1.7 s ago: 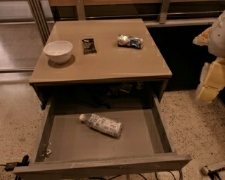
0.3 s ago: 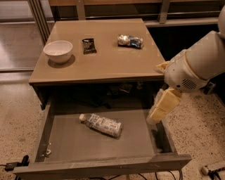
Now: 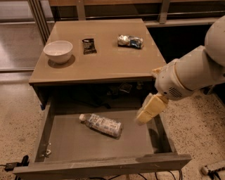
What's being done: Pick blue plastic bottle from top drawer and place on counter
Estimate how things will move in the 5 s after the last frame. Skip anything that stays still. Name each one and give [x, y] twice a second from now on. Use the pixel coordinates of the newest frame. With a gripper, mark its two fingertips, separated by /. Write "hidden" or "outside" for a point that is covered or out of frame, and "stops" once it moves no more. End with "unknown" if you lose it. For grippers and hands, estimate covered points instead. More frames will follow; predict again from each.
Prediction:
robot gripper with yellow fingers: [137, 123]/[152, 72] [134, 122]/[150, 71] [127, 124]/[143, 76] [119, 129]/[135, 85] [111, 133]/[126, 93] [104, 136]/[121, 97] [100, 139]/[117, 102] [96, 143]/[113, 108] [92, 146]/[110, 111] [95, 138]/[106, 116] [96, 134]/[104, 118]

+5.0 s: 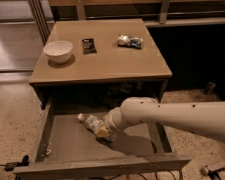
clear plastic bottle with blue label: [99, 128] [99, 128] [100, 126] [104, 119] [111, 107] [119, 98] [124, 86] [126, 76] [123, 69] [121, 62] [121, 60]
robot gripper with yellow fingers: [96, 134]/[104, 118] [95, 134]/[103, 118] [97, 133]/[105, 116] [101, 126]/[109, 110] [109, 115]/[117, 98] [118, 107]/[124, 88] [123, 95]/[129, 76] [124, 84]/[131, 64] [123, 76]/[129, 57] [121, 68]/[127, 51] [120, 66]/[127, 49]

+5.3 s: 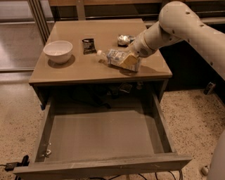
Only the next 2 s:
robot gripper with yellow fingers: [120, 65]/[126, 49] [119, 65]/[126, 49] [118, 65]/[125, 49] [119, 69]/[127, 44] [121, 72]/[130, 40]

